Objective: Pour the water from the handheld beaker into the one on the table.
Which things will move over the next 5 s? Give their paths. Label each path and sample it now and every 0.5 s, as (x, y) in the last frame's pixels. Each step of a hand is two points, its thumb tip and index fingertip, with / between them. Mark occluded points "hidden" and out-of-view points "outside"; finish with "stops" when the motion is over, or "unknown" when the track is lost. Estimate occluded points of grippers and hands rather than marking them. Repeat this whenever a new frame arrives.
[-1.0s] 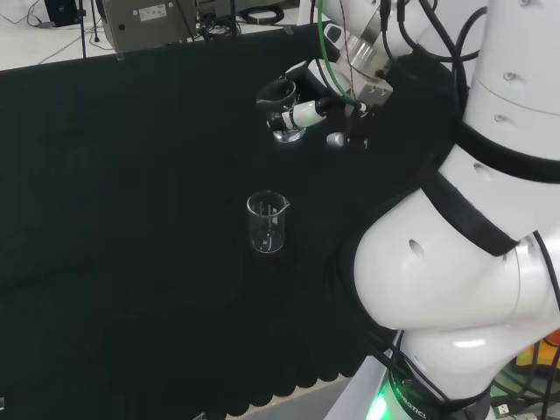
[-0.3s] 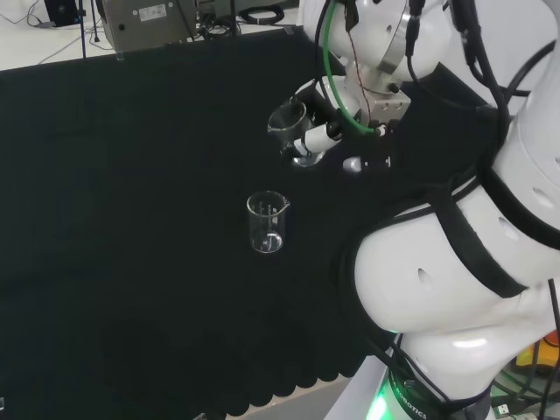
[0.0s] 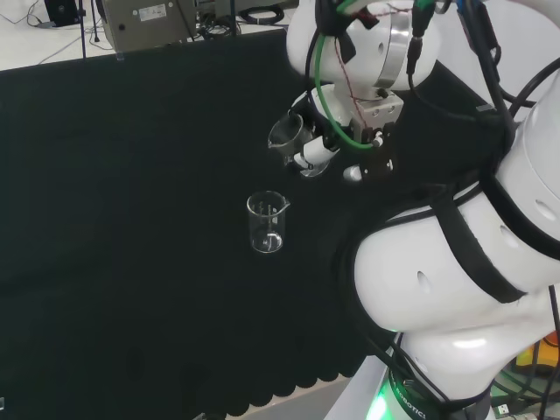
clear glass beaker: (298, 145) (300, 158) (300, 166) (299, 171) (297, 176) (296, 178) (296, 178) (295, 178) (293, 178) stops
white and black robot hand: (290, 165)/(290, 118) (292, 179)/(290, 133) (292, 189)/(289, 142) (291, 195)/(287, 147) (290, 202)/(285, 153) (289, 204)/(284, 154) (289, 204)/(283, 154) (289, 204)/(283, 154) (288, 203)/(281, 154) stops

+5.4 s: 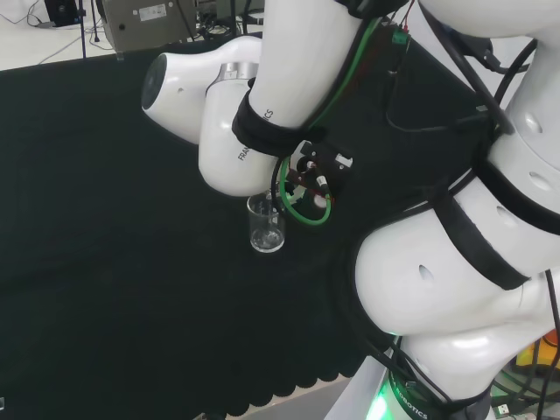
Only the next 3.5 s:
clear glass beaker: (287, 180) (285, 181) (284, 182) (283, 182) (281, 182) (283, 172) (285, 160) (282, 156)
white and black robot hand: (282, 206)/(276, 157) (280, 207)/(275, 158) (279, 207)/(274, 159) (277, 207)/(273, 160) (276, 207)/(272, 160) (277, 199)/(272, 150) (278, 187)/(273, 137) (275, 180)/(270, 132)

